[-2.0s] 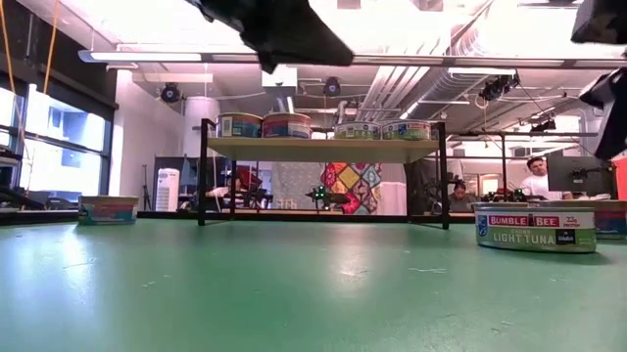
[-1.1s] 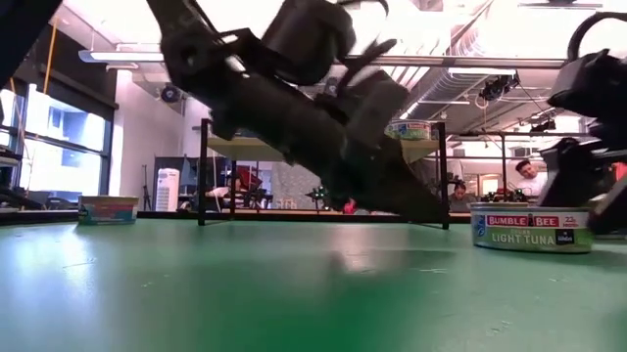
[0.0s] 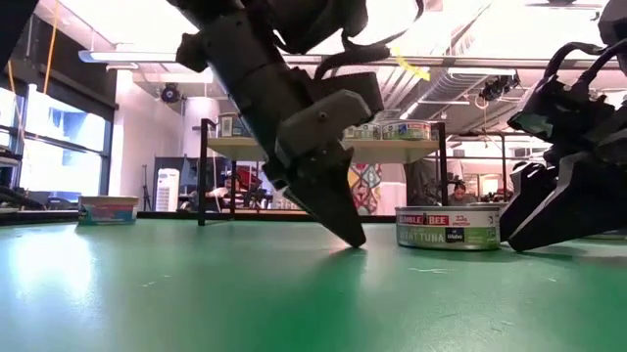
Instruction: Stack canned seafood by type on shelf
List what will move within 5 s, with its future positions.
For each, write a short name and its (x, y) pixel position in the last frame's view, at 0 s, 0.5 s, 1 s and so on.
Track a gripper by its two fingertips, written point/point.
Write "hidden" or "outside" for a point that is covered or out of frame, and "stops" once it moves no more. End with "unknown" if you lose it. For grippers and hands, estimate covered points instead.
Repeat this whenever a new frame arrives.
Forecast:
green Bumble Bee tuna can: (448, 228) (444, 228) (434, 228) (412, 228) (419, 229) (403, 228) (389, 228) (412, 228) (411, 228) (416, 228) (424, 226)
robot's left gripper: (350, 249)/(350, 249) (381, 227)/(381, 227) (415, 224)/(415, 224) (309, 222)/(309, 222) (359, 234)/(359, 234) (359, 232)/(359, 232) (302, 241)/(302, 241) (374, 242)/(374, 242) (385, 234)/(385, 234) (318, 239)/(318, 239) (361, 219)/(361, 219)
robot's right gripper: (520, 256)/(495, 250) (505, 265)/(473, 248) (470, 253)/(444, 241) (475, 256)/(452, 247) (461, 239)/(432, 233) (434, 240)/(412, 241) (441, 241)/(429, 231) (423, 233)/(410, 223) (418, 230)/(413, 223) (448, 230)/(438, 222) (463, 253)/(432, 247)

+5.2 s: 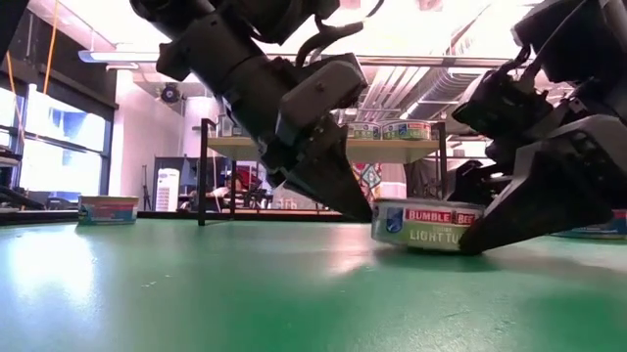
green Bumble Bee tuna can: (427, 225) (421, 213) (421, 150) (377, 50) (358, 82) (353, 116) (351, 130) stops
robot's left gripper: (368, 214)/(368, 214) (371, 209)/(371, 209) (275, 195)/(275, 195) (312, 75)/(312, 75) (329, 46)/(329, 46) (345, 107)/(345, 107) (348, 121)/(348, 121) (346, 123)/(346, 123) (343, 120)/(343, 120) (348, 113)/(348, 113) (350, 122)/(350, 122)
robot's right gripper: (457, 243)/(420, 237) (429, 234)/(412, 228) (433, 184)/(427, 188) (375, 57)/(382, 65) (342, 97)/(354, 101) (344, 130)/(356, 132) (346, 132)/(358, 135) (348, 126)/(359, 130) (347, 125)/(359, 130) (345, 128)/(357, 134) (347, 133)/(358, 136)

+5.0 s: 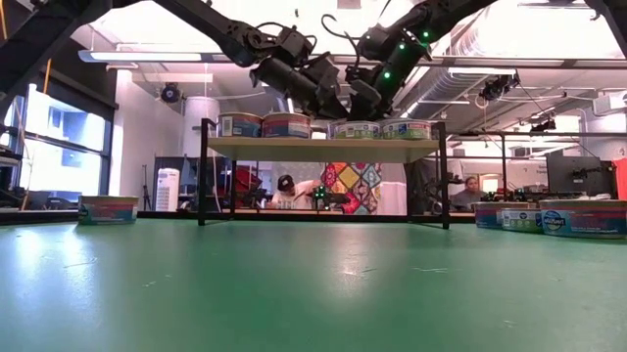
robot's left gripper: (350, 122)/(350, 122) (347, 126)/(347, 126) (348, 124)/(348, 124) (349, 122)/(349, 122) (348, 121)/(348, 121) (347, 123)/(347, 123) (348, 123)/(348, 123) (357, 87)/(357, 87) (341, 64)/(341, 64) (342, 78)/(342, 78) (339, 75)/(339, 75)
robot's right gripper: (347, 133)/(358, 136) (350, 128)/(360, 132) (351, 134)/(362, 138) (350, 137)/(359, 140) (343, 136)/(353, 138) (348, 129)/(357, 133) (355, 109)/(364, 116) (379, 78)/(387, 88) (472, 86)/(468, 101) outside outside

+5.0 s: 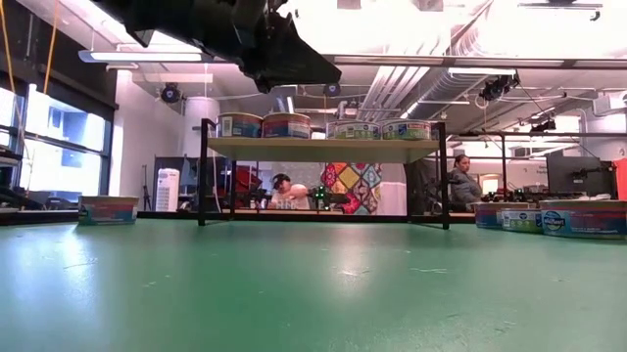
blue and pink salmon can: hidden (623, 227) (594, 228) (580, 228) (482, 225) (460, 224) (394, 100) (304, 63) (223, 135) (164, 196) (143, 205)
robot's left gripper: (339, 75)/(339, 75) (338, 70)/(338, 70) (314, 106)/(314, 106) (387, 166)/(387, 166) (481, 188)/(481, 188) (377, 184)/(377, 184) (257, 99)/(257, 99) (215, 34)/(215, 34) (209, 22)/(209, 22) (215, 37)/(215, 37) (197, 67)/(197, 67)
robot's right gripper: outside outside (606, 95)/(602, 98) outside/(621, 229) (523, 256)/(474, 242) (493, 252)/(462, 238) (449, 99)/(428, 116) (304, 43)/(311, 56) (262, 82)/(270, 91) (262, 78)/(270, 86) (271, 48)/(273, 53)

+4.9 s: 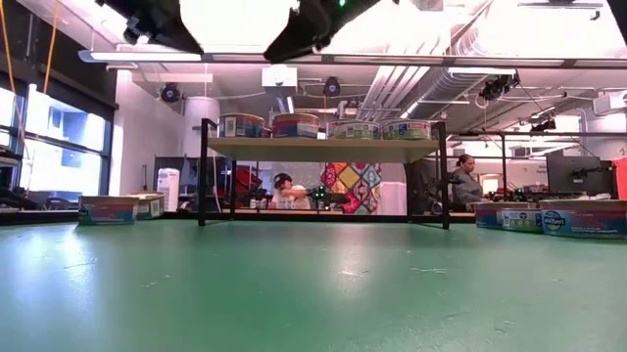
blue and pink salmon can: (108, 210) (108, 210) (113, 211) (140, 214) (156, 216) (156, 217) (156, 217) (218, 214) (255, 215) (279, 217) (285, 217)
robot's left gripper: (206, 52)/(206, 52) (146, 124)/(146, 124) (109, 193)/(109, 193) (136, 210)/(136, 210) (158, 134)/(158, 134) (31, 150)/(31, 150) (40, 242)/(40, 242) (175, 229)/(175, 229) (163, 220)/(163, 220) (255, 236)/(255, 236) (197, 239)/(197, 239)
robot's right gripper: (266, 56)/(272, 62) (368, 82)/(351, 87) (442, 68)/(423, 70) (468, 90)/(445, 88) (440, 135)/(422, 128) (372, 58)/(334, 89) (261, 151)/(252, 155) (275, 225)/(277, 218) (265, 196)/(260, 196) (252, 214)/(253, 208) (304, 160)/(301, 159)

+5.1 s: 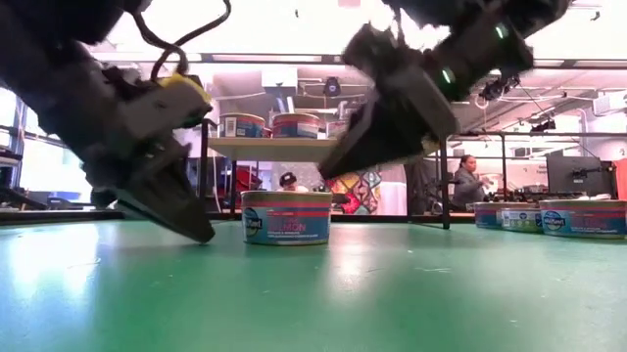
blue and pink salmon can: (286, 217) (293, 217) (273, 214) (278, 185) (267, 58) (261, 77) (252, 117) stops
robot's left gripper: (207, 237)/(207, 237) (256, 216)/(256, 216) (268, 214)/(268, 214) (162, 177)/(162, 177) (202, 37)/(202, 37) (232, 26)/(232, 26) (250, 89)/(250, 89) (261, 117)/(261, 117) (259, 121)/(259, 121) (259, 116)/(259, 116) (225, 37)/(225, 37)
robot's right gripper: (322, 175)/(318, 169) (320, 219)/(317, 212) (275, 219)/(278, 218) (278, 181)/(287, 184) (270, 55)/(283, 66) (253, 77)/(268, 84) (246, 108)/(261, 115) (249, 117)/(265, 124) (256, 108)/(271, 116) (273, 75)/(286, 82) (282, 49)/(282, 58)

